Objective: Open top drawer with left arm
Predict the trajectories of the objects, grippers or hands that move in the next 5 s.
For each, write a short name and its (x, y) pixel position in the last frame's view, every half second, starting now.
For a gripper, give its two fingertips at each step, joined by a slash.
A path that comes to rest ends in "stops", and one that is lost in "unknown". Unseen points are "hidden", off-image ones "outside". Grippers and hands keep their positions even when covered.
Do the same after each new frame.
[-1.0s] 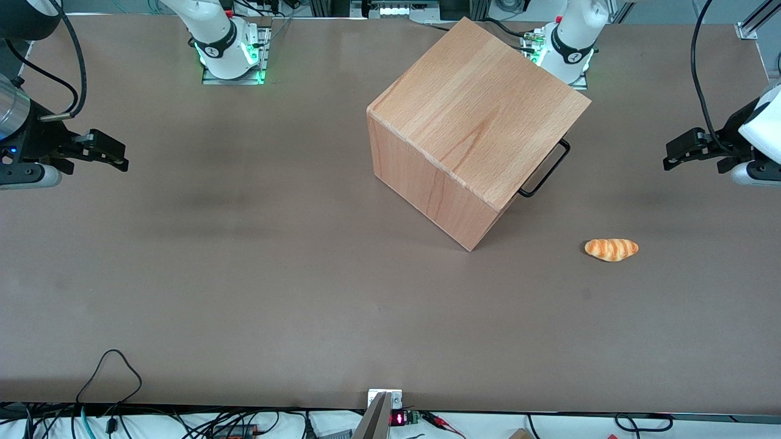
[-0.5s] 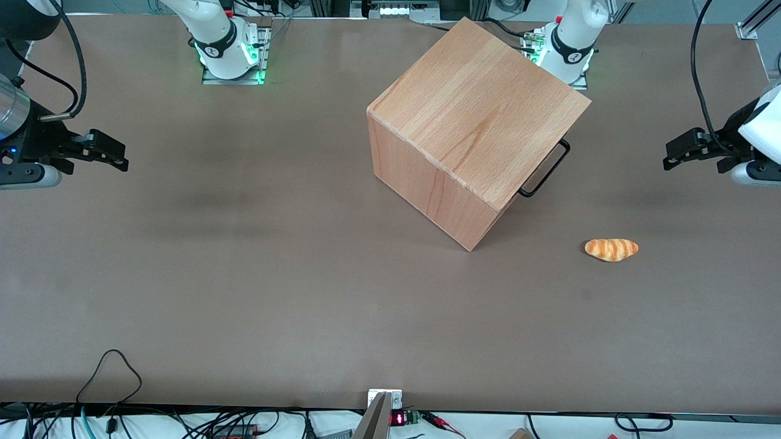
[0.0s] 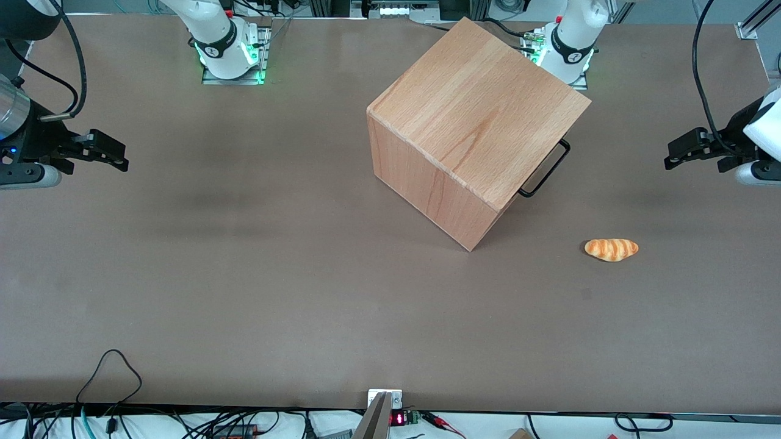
wooden top drawer with black handle: (491, 139) (491, 139) (491, 139) (491, 139) (491, 139) (491, 139) (491, 139) (491, 139) (549, 180) (581, 203) (586, 206)
gripper: (668, 164)/(718, 167) (630, 170)/(675, 177) (583, 173)/(623, 189) (560, 169)/(595, 189) (556, 168)/(588, 188) (553, 166)/(585, 187) (550, 169)/(581, 189) (546, 173)/(576, 194) (601, 214)/(637, 228) (643, 236)/(683, 246) (666, 228)/(709, 237)

